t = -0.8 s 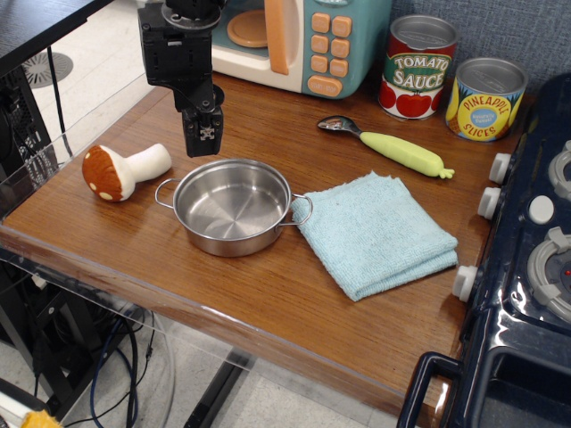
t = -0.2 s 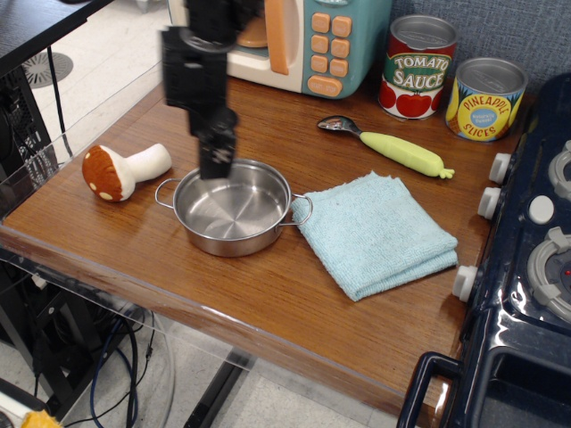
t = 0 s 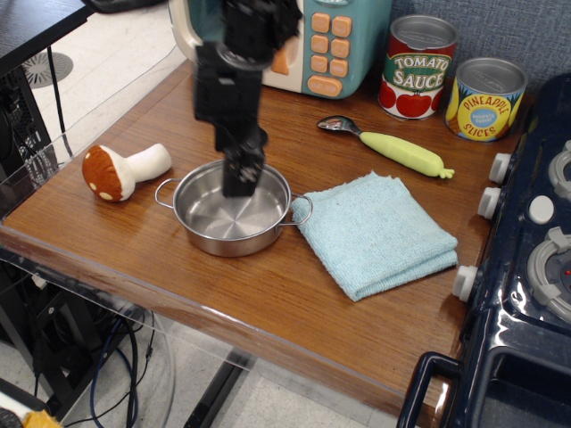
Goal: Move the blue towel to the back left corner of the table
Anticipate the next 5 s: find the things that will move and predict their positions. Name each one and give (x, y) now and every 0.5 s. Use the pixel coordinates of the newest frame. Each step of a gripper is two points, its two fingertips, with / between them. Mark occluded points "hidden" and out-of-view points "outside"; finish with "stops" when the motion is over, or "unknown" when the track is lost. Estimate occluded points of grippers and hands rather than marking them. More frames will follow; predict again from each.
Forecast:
light blue towel: (374, 234) (374, 234) (374, 234) (370, 224) (364, 208) (298, 157) (239, 122) (208, 110) (180, 119) (166, 125) (163, 126)
black robot gripper: (239, 195)/(236, 188) (312, 213)/(311, 205) (355, 255)/(355, 247) (368, 259)/(369, 251) (361, 238)/(361, 230) (304, 185)/(303, 177) (252, 145)/(250, 138) (223, 130)/(220, 123) (194, 139)/(192, 132) (172, 136)/(170, 129) (158, 123)/(155, 116)

